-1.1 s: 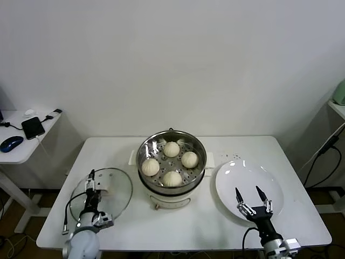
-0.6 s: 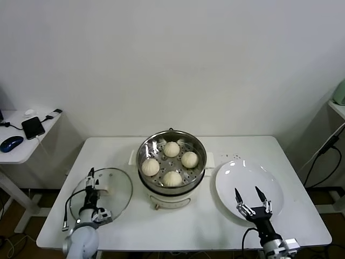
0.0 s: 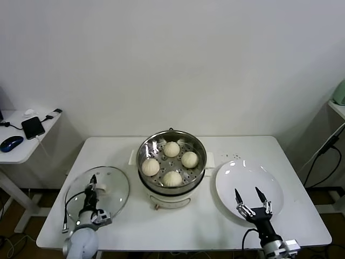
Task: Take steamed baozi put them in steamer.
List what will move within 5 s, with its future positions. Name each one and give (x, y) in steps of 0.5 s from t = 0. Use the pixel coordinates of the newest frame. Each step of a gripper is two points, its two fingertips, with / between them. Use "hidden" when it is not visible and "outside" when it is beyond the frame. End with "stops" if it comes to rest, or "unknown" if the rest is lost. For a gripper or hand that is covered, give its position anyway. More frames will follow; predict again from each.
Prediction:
glass lid with white handle: (98, 195) (96, 197) (96, 189) (95, 180) (116, 170) (145, 162) (159, 160) (171, 159) stops
robot's left gripper: (94, 174)/(96, 177) (92, 176)/(93, 178) (85, 166)/(86, 168) (78, 157)/(79, 158) (103, 147)/(104, 149) (134, 136)/(135, 138) (162, 132)/(162, 134) (169, 132)/(169, 134) (168, 133)/(168, 135) stops
robot's right gripper: (254, 189)/(234, 191) (255, 189)/(234, 191) (254, 189)/(234, 191) (255, 190)/(234, 191) (257, 191)/(236, 192) (258, 193)/(238, 193) (258, 195)/(238, 195) stops

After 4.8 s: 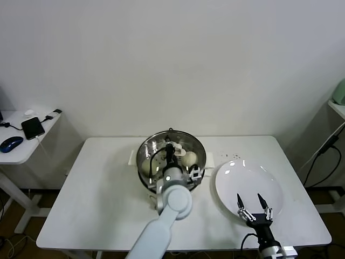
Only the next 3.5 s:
robot's left gripper: (167, 136)/(167, 137) (168, 134)/(169, 141) (169, 135)/(173, 152) (161, 137)/(169, 155) (136, 135)/(149, 151) (113, 146)/(134, 157) (110, 175)/(133, 181) (112, 193)/(135, 198)

